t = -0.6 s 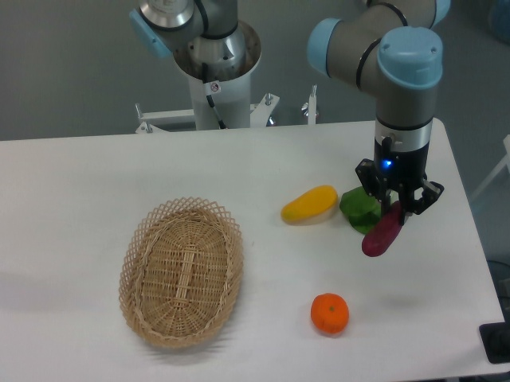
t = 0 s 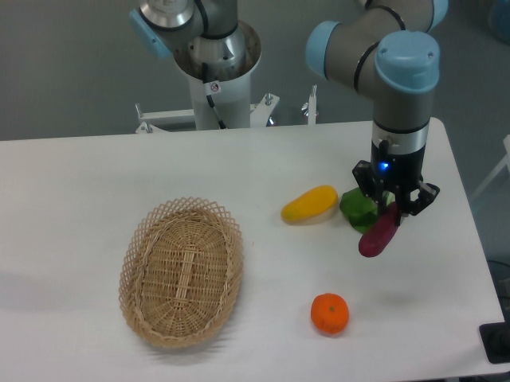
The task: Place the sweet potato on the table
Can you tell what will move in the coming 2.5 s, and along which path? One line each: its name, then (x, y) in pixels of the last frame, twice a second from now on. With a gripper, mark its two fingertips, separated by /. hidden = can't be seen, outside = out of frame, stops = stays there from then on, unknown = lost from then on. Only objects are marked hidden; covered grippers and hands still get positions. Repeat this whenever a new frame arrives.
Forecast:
purple sweet potato: (380, 230) (363, 255) (324, 265) (308, 263) (317, 263) (317, 266)
gripper: (395, 221)/(386, 217) (379, 241)/(371, 238) (337, 254)/(330, 251) (329, 257)/(307, 244) (348, 260)/(310, 241) (405, 262)/(359, 242)

